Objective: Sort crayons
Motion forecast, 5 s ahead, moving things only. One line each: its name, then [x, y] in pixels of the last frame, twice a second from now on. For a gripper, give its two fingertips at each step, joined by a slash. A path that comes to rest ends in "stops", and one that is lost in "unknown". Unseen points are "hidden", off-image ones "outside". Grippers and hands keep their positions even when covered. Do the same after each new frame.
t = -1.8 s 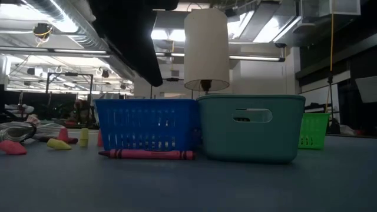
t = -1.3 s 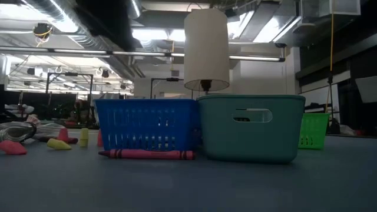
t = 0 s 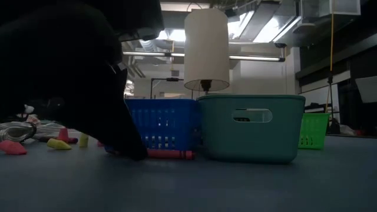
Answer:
pink crayon: [149, 154] [151, 153] [152, 153] [141, 150] [127, 146] [153, 105] [212, 41] hidden hidden hidden hidden
robot's left gripper: [143, 152]/[145, 158] [149, 147]/[150, 153] [151, 161]/[152, 166] [145, 168]/[144, 173] [141, 171]/[141, 172] [133, 131]/[133, 131] [246, 51]/[248, 48] [246, 73]/[250, 70] [238, 67]/[242, 58] [129, 45]/[127, 40] [72, 116]/[65, 116]

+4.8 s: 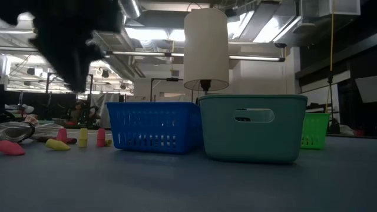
dark red crayon: [53, 140] [53, 140] [53, 140] [49, 140] [51, 135] hidden hidden hidden hidden hidden [172, 25]
silver power cord: [25, 131] [25, 131] [21, 132] [18, 132] [15, 130] [19, 103] [28, 62] [37, 20] [37, 55] [35, 108] [34, 140]
table lamp with white shade: [206, 71] [206, 71] [206, 71] [206, 71] [206, 71] [205, 70] [203, 68] [201, 67] stops
robot's left gripper: [84, 94]/[79, 93] [67, 126]/[59, 127] [59, 144]/[50, 146] [55, 148]/[51, 149] [54, 147]/[53, 147] [73, 110]/[73, 110] [66, 79]/[66, 79] outside outside outside outside
robot's right gripper: outside outside/[267, 3] outside/[266, 4] outside/[266, 4] outside/[266, 4] outside/[266, 4] outside/[266, 4] outside/[264, 2] outside outside outside

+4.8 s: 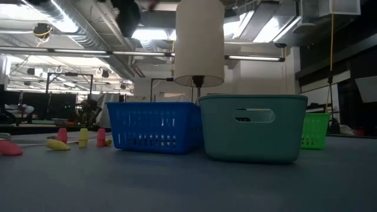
dark red crayon: [152, 5] [203, 56] [254, 107] hidden hidden hidden hidden hidden hidden hidden hidden
robot's left gripper: outside [227, 14]/[228, 14] [255, 41]/[258, 35] [253, 45]/[259, 35] [253, 44]/[259, 35] [244, 23]/[247, 12] [168, 9]/outside [98, 55]/[96, 50] [82, 96]/[79, 96] [65, 129]/[59, 130] [61, 143]/[55, 144]
robot's right gripper: outside outside outside/[307, 2] outside [329, 2]/[319, 9] [324, 15]/[314, 22] [309, 33]/[303, 36] [298, 52]/[294, 55] stops

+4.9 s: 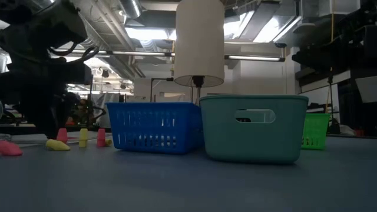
reddish pink crayon: [62, 138] [58, 138] [75, 125] [122, 102] [180, 78] [238, 54] hidden hidden hidden hidden hidden
robot's left gripper: [63, 141]/[57, 142] [60, 144]/[58, 145] [75, 138]/[75, 138] [136, 66]/[136, 65] [174, 18]/[174, 17] [247, 51]/[248, 50] [246, 67]/[252, 58] [251, 38]/[254, 33] outside outside outside

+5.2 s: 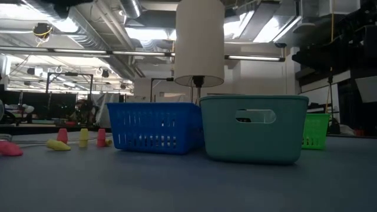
robot's left gripper: outside [90, 21]/[90, 21] [91, 34]/[91, 34] [97, 49]/[97, 49] stops

